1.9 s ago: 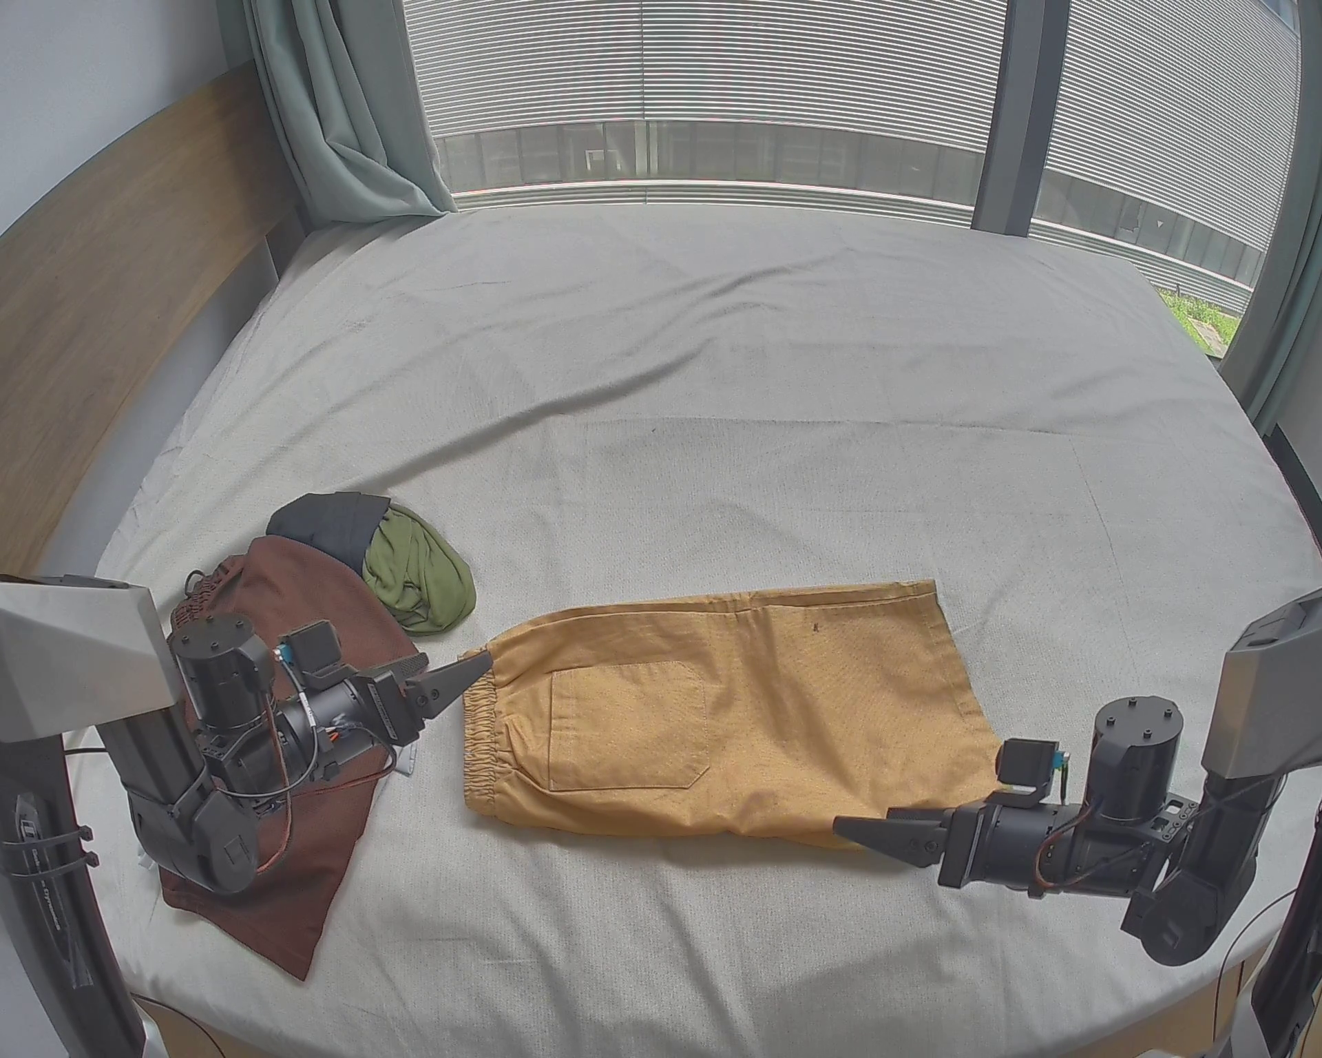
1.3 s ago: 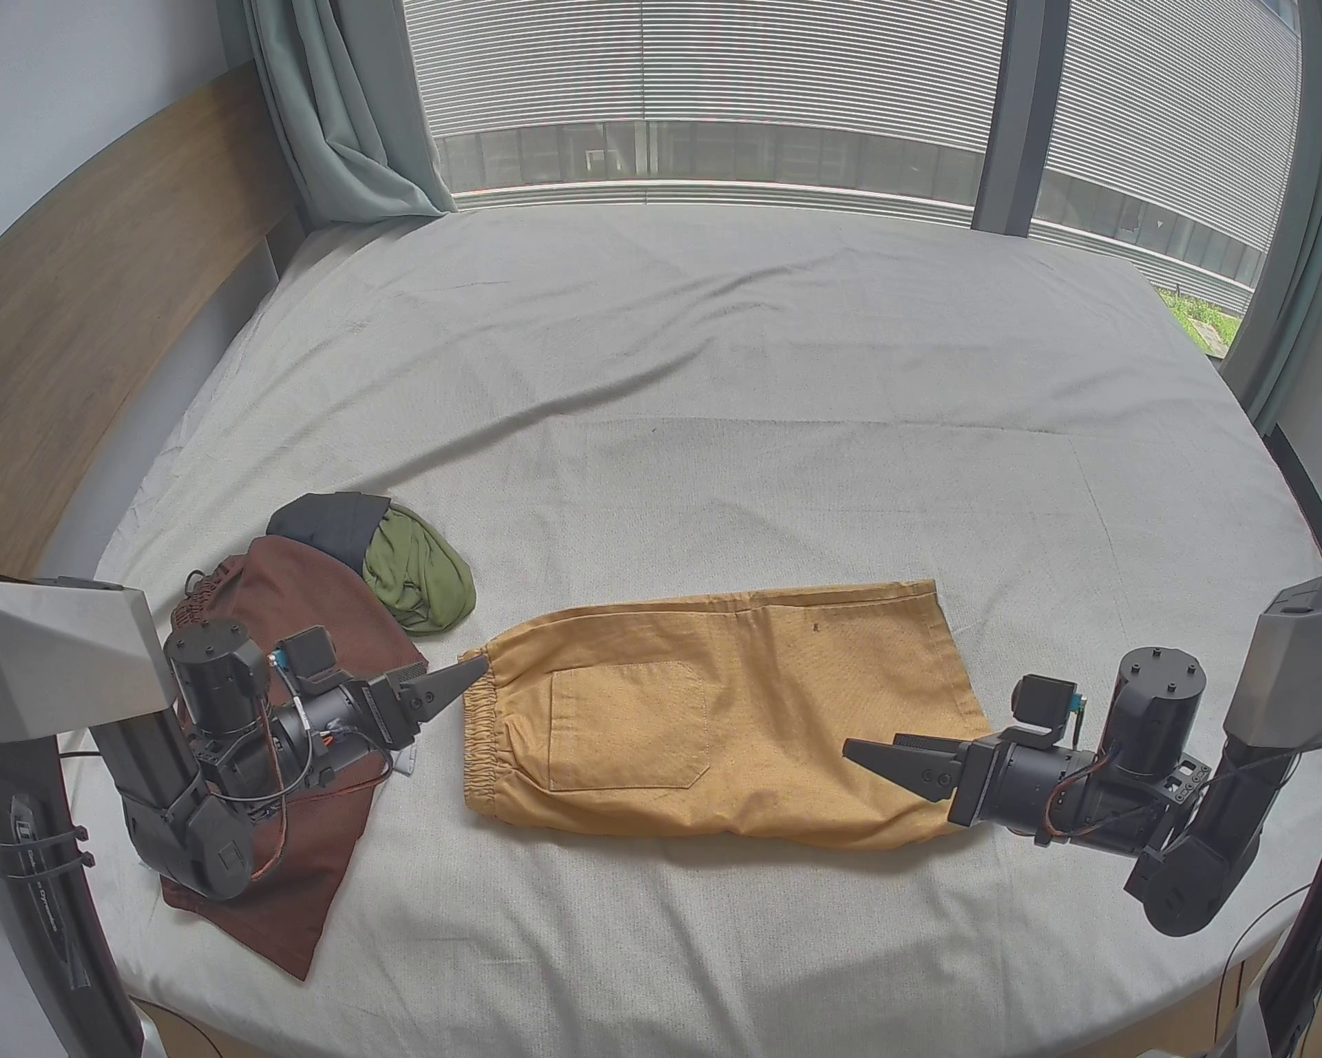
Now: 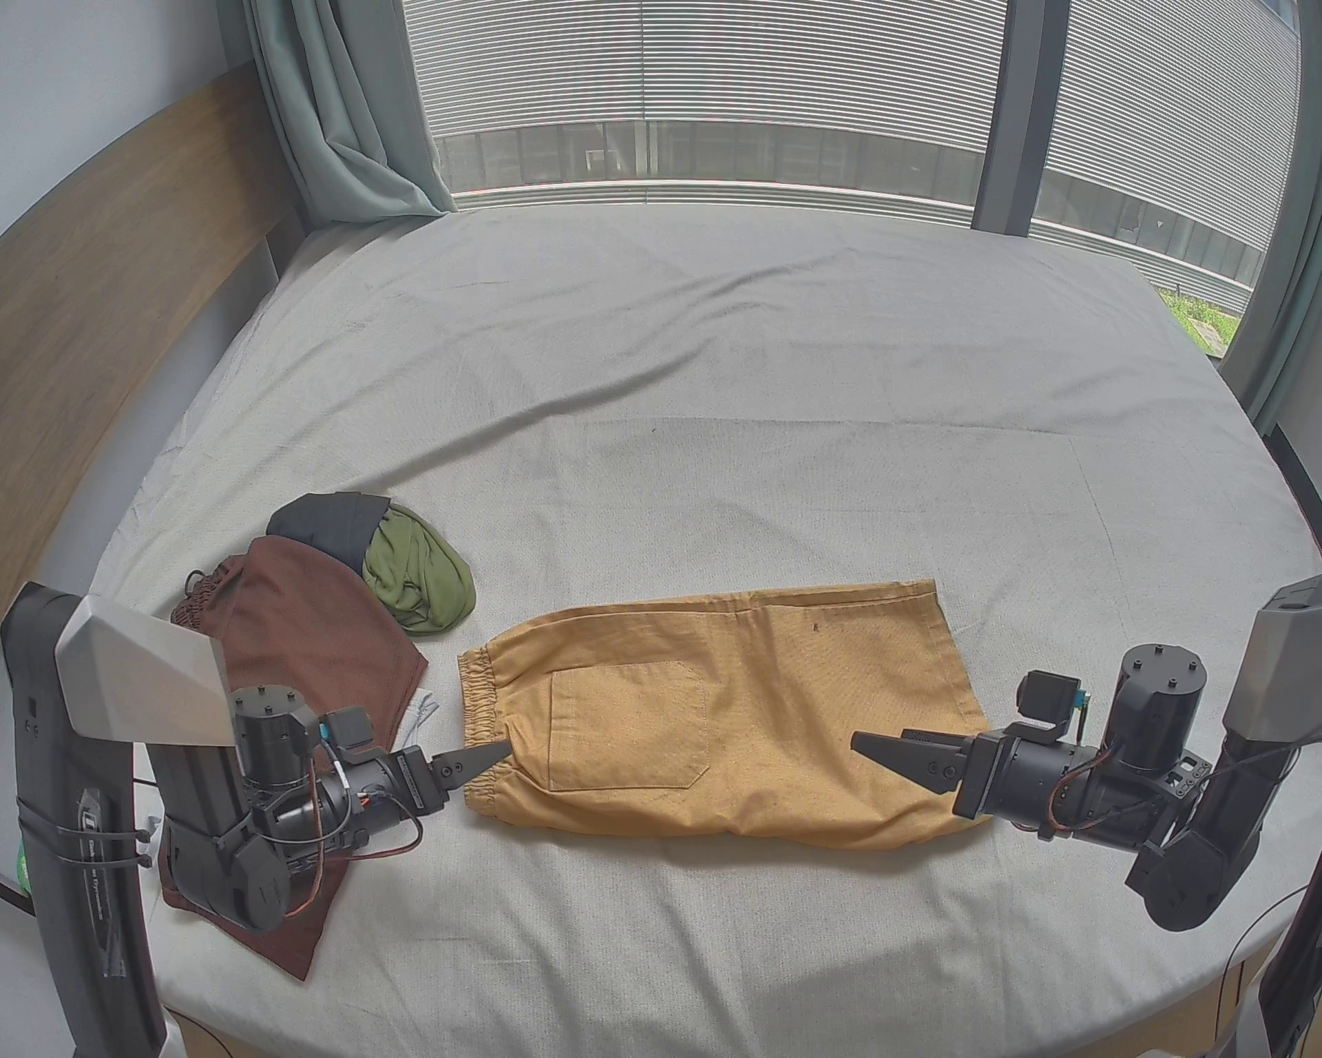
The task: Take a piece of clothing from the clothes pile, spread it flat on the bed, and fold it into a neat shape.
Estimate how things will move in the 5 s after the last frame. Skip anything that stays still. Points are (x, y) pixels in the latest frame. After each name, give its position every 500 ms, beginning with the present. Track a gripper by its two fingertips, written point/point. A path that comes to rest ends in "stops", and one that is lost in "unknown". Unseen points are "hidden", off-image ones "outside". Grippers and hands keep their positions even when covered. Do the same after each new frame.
tan shorts: (733, 717) (733, 717) (733, 717) (733, 717) (731, 719) (725, 715) (698, 715) (667, 717) (656, 718) (669, 721) (680, 721)
robot's left gripper: (453, 764)/(509, 749) (472, 793)/(528, 779) (491, 774)/(543, 741) (497, 761)/(545, 725) (513, 746)/(519, 742) (492, 727)/(497, 723) (461, 709)/(465, 706) (424, 691)/(427, 687) (411, 687)/(414, 683) (449, 696)/(453, 693) (474, 691)/(479, 689)
robot's right gripper: (856, 736)/(905, 731) (852, 744)/(901, 738) (847, 753)/(897, 746) (845, 755)/(896, 748) (844, 759)/(895, 751) stops

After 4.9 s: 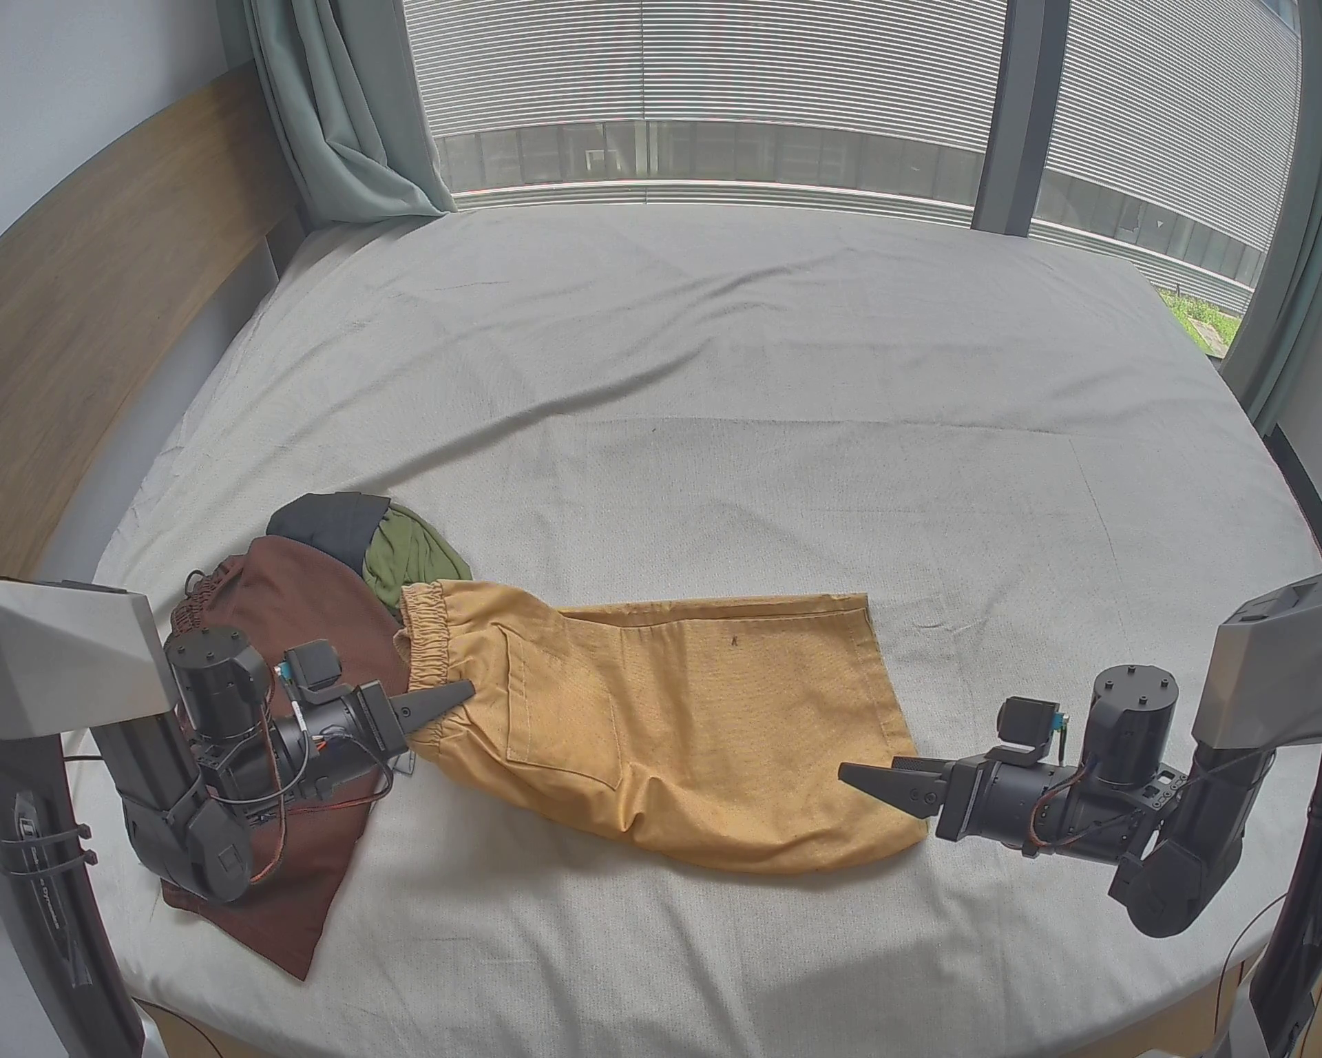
tan shorts: (678, 721) (692, 719) (710, 717) (726, 716) (742, 715) (756, 717) (768, 723) (776, 731) (784, 736) stops
robot's left gripper: (468, 693)/(472, 691) (497, 678)/(502, 676) (539, 671)/(544, 670) (571, 664)/(575, 662) (622, 658)/(627, 656) (683, 668)/(688, 666) (748, 699)/(754, 697) (766, 720)/(772, 718) (744, 719)/(799, 705) (659, 698)/(718, 691) (546, 691)/(608, 698)
robot's right gripper: (843, 766)/(895, 758) (843, 765)/(895, 757) (843, 763)/(895, 755) (845, 756)/(897, 748) (859, 735)/(909, 730) (884, 709)/(932, 708) (903, 685)/(951, 689) (906, 679)/(953, 683) (906, 677)/(953, 681) (891, 696)/(939, 698) (851, 759)/(904, 756)

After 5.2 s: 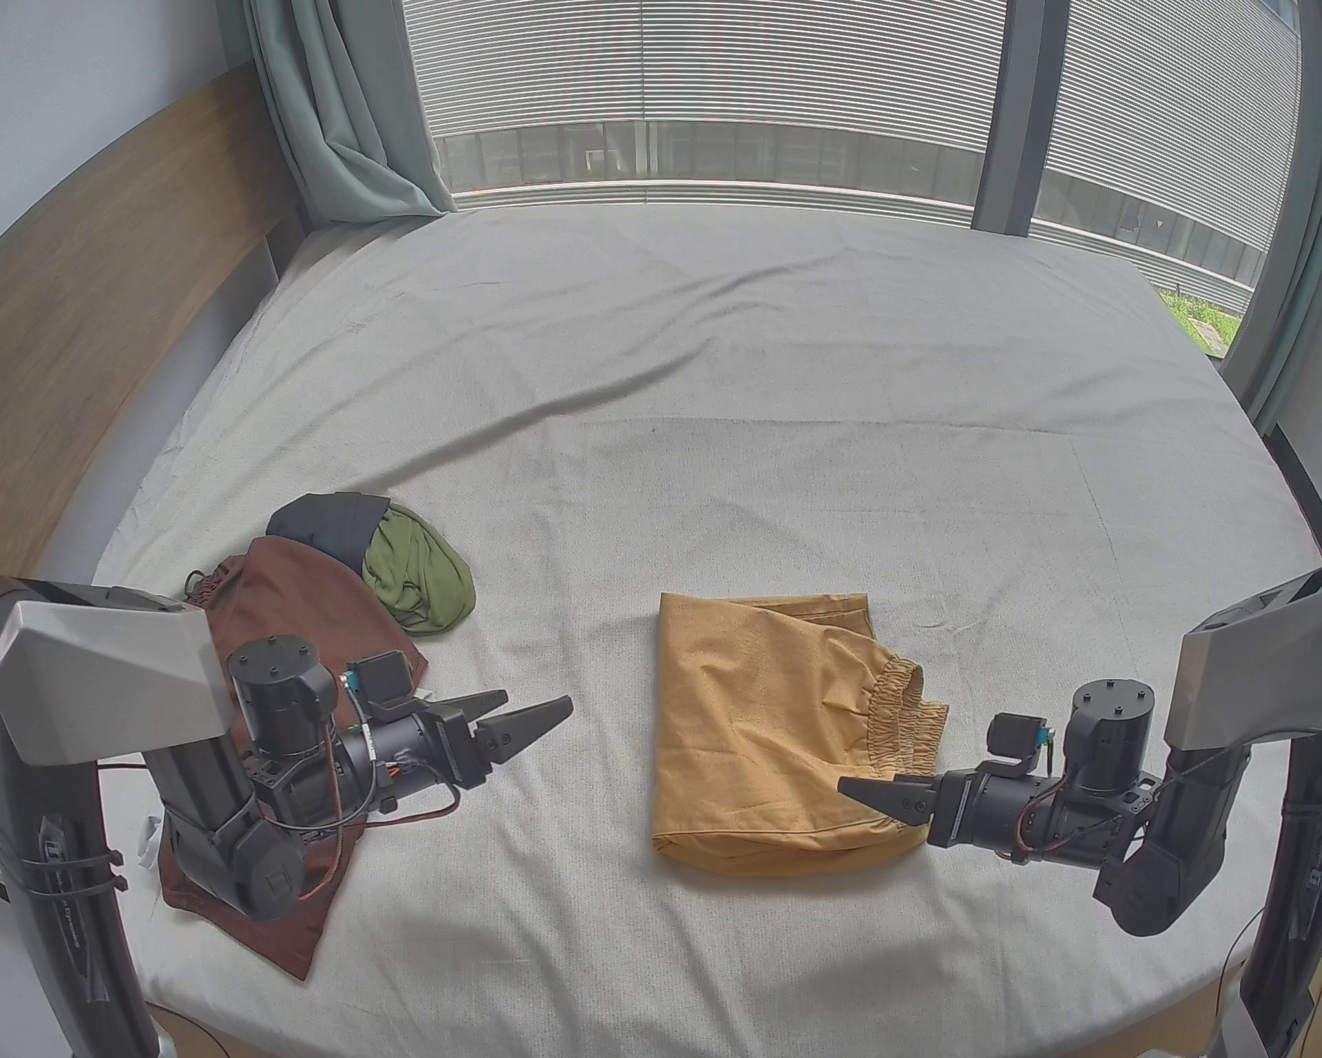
robot's left gripper: (505, 696)/(567, 707) (465, 704)/(524, 714) (468, 707)/(527, 717) (471, 711)/(530, 723) (472, 716)/(532, 729) (474, 723)/(534, 737) stops
robot's right gripper: (842, 779)/(896, 775) (835, 828)/(892, 816) (857, 743)/(911, 738) (855, 687)/(908, 686) (882, 678)/(889, 678) (916, 667)/(919, 667) (900, 671)/(935, 672) (902, 739)/(958, 724) (894, 797)/(947, 781) (871, 815)/(917, 812) (844, 813)/(890, 810)

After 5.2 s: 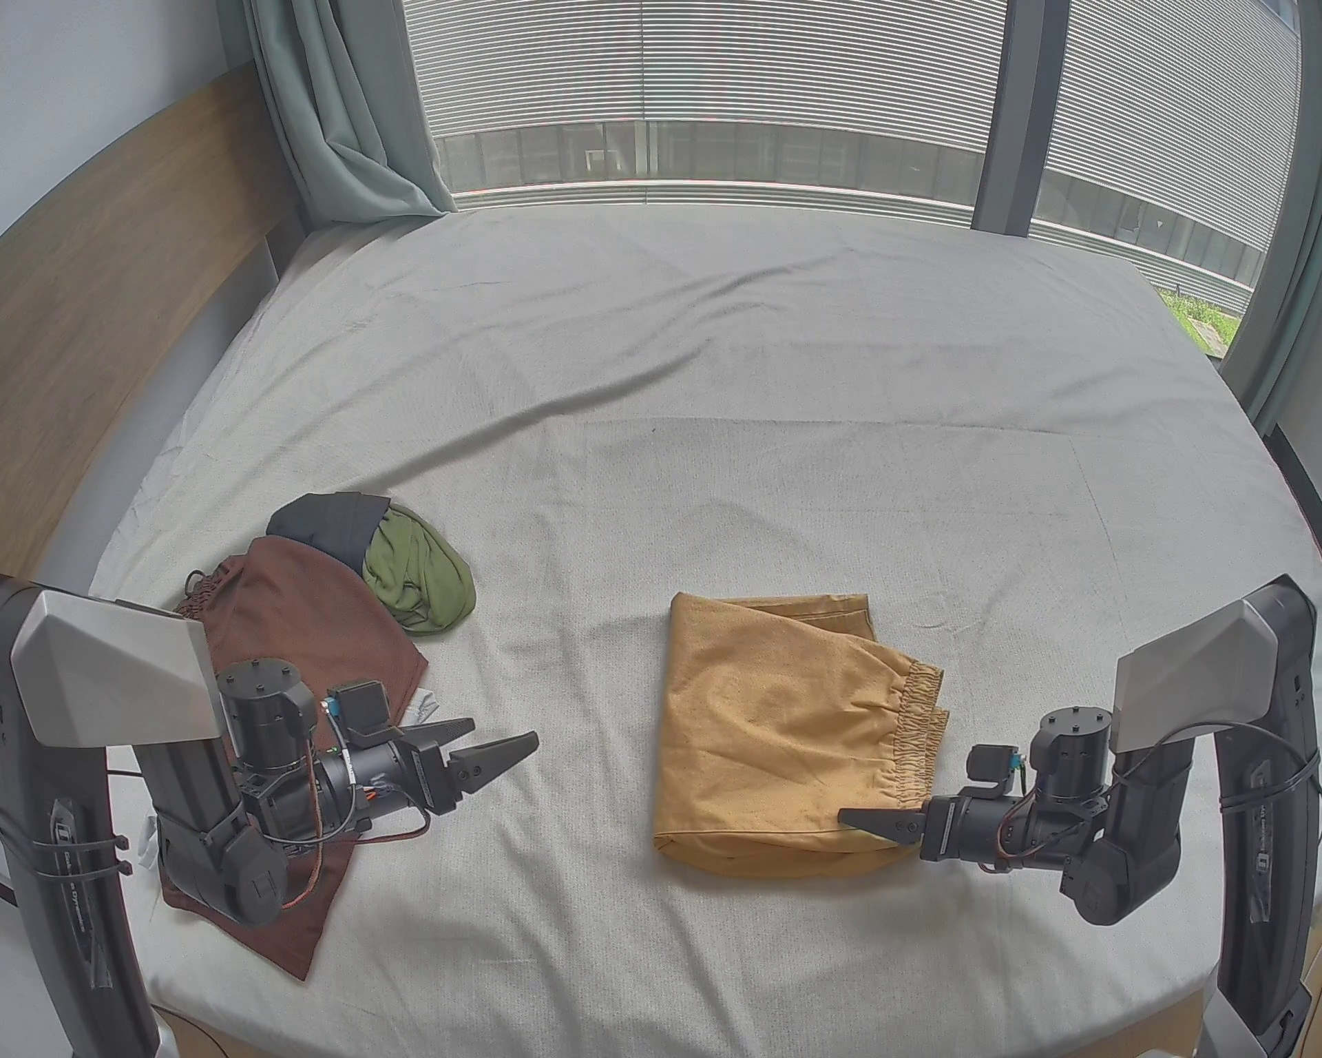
tan shorts: (793, 736) (795, 734) (788, 731) (786, 722) (786, 707) (782, 679) (780, 610) (776, 540) (759, 552) (748, 541) (751, 510)
robot's right gripper: (842, 811)/(888, 807) (861, 810)/(870, 809) (852, 793)/(861, 791) (850, 752)/(858, 749) (855, 720)/(861, 716) (859, 650)/(862, 647) (853, 559)/(854, 559) (851, 475)/(851, 478) (819, 496)/(820, 499) (809, 497)/(809, 500) (806, 450)/(807, 453)

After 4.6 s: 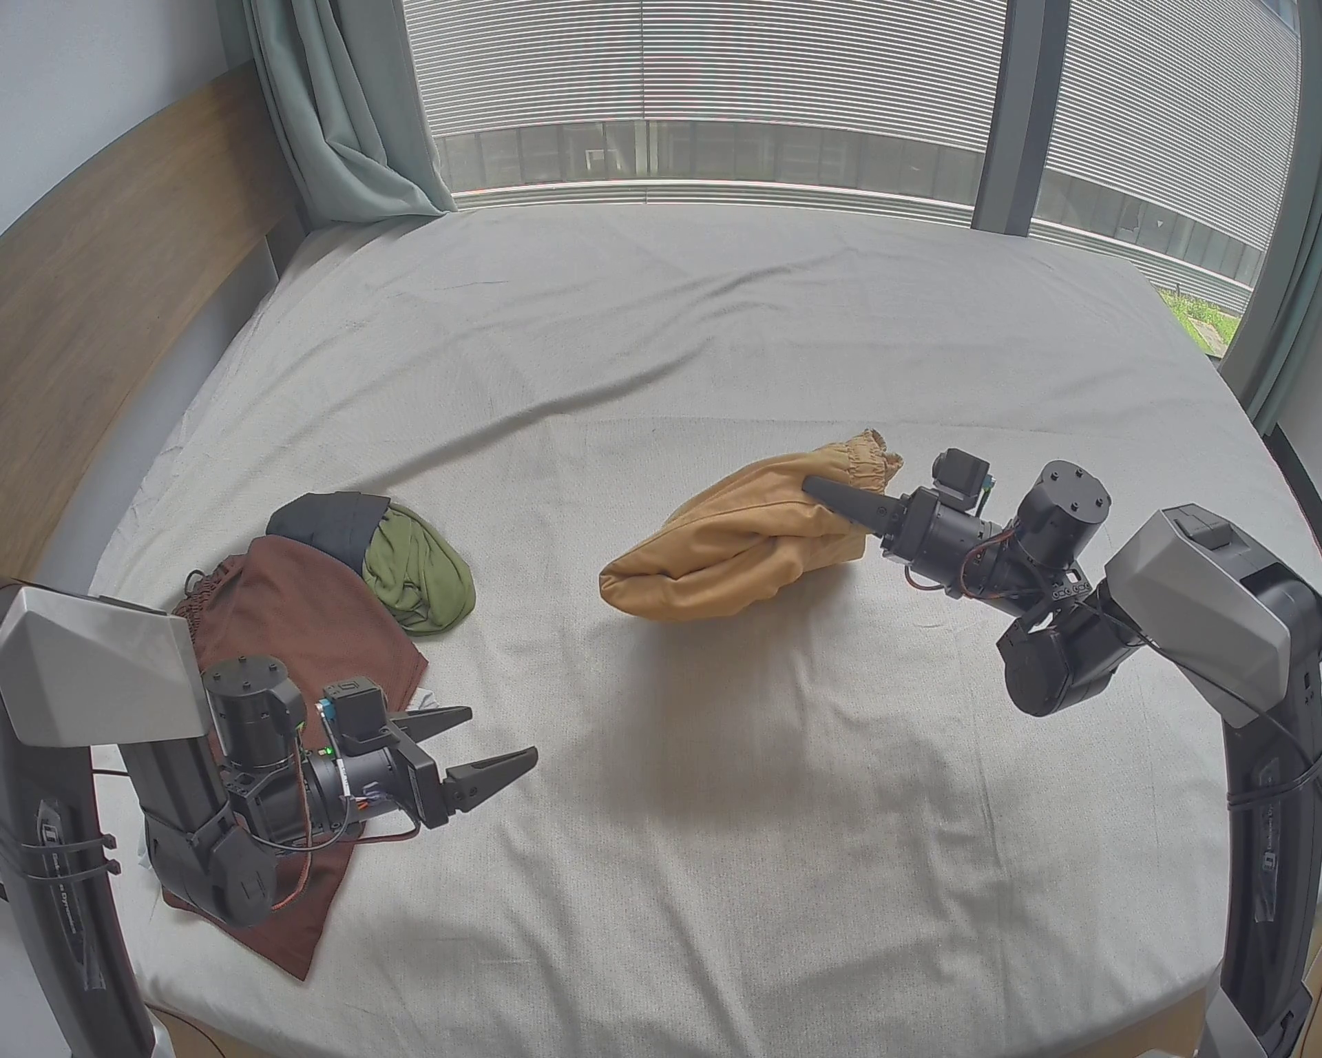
tan shorts: (748, 531) (752, 504) (756, 457) (751, 515) (747, 573) (747, 596) (751, 606) stops
robot's right gripper: (808, 481)/(809, 484) (805, 444)/(806, 447) (811, 404)/(812, 408) (801, 461)/(803, 464) (804, 579)/(806, 581) (802, 630)/(806, 632) (795, 670)/(821, 675) (786, 761)/(818, 751) (771, 651)/(793, 648) (788, 579)/(808, 587) (780, 638)/(803, 645)

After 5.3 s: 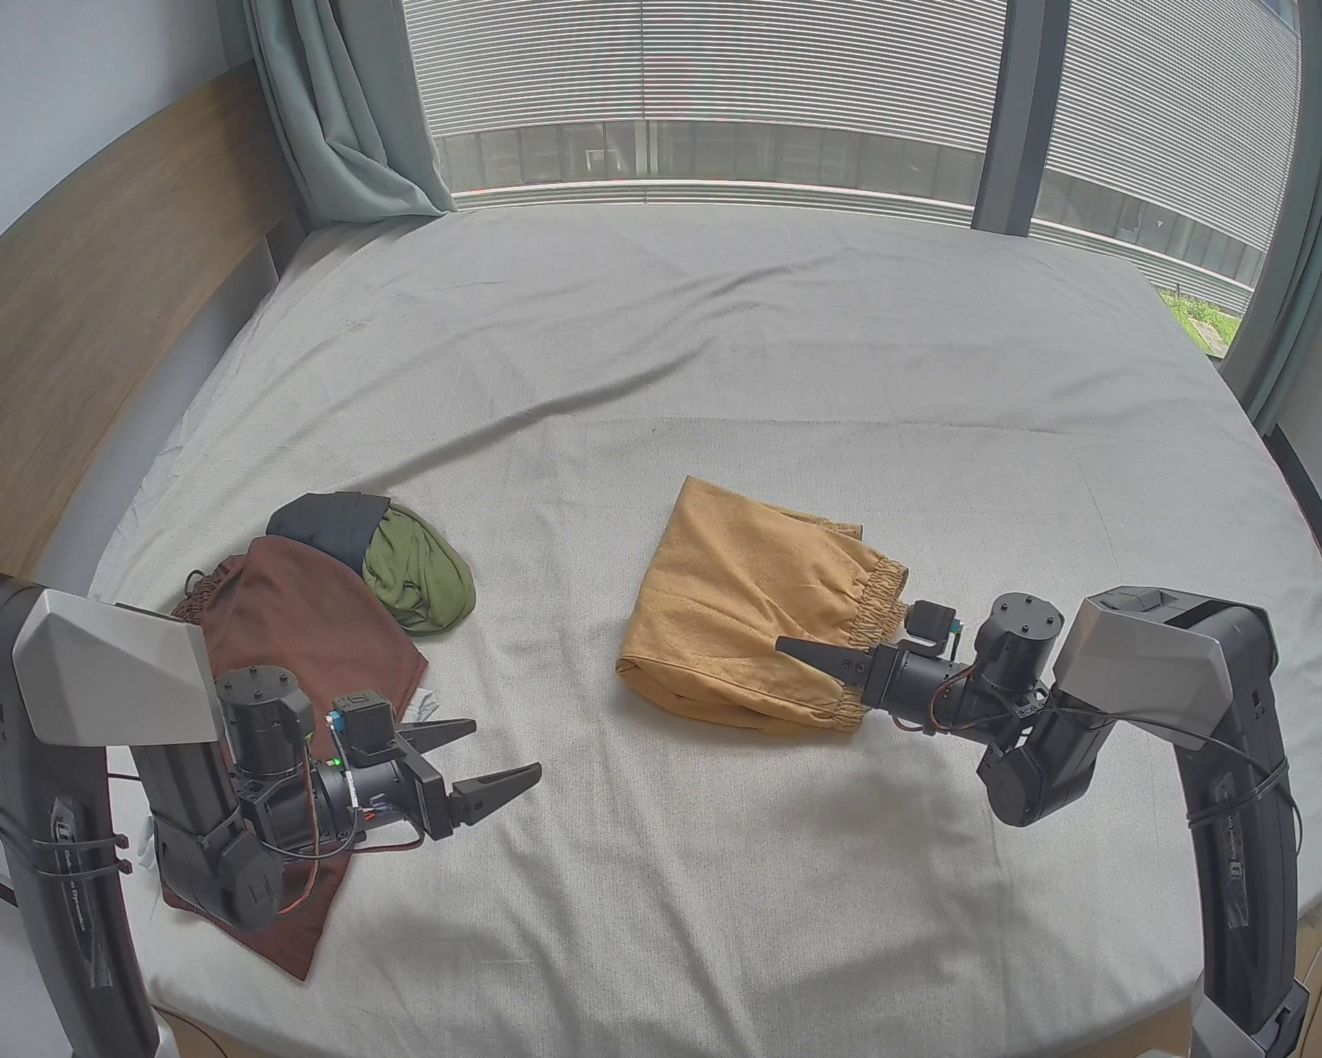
robot's left gripper: (476, 727)/(538, 772) (477, 720)/(539, 769) (502, 688)/(565, 767) (571, 699)/(636, 829) (473, 722)/(545, 882) (333, 684)/(415, 803) (209, 740)/(290, 852) (144, 857)/(226, 981) (100, 879)/(189, 989) (88, 888)/(183, 976) (68, 892)/(165, 949)
robot's right gripper: (781, 639)/(805, 647) (825, 630)/(852, 624) (914, 698)/(948, 633) (995, 753)/(1037, 672) (1059, 747)/(1101, 649) (1158, 777)/(1189, 654) (1245, 890)/(1260, 745) (1219, 1023)/(1258, 872) (1241, 895)/(1319, 819) (1250, 882)/outside (1239, 892)/(1312, 836)

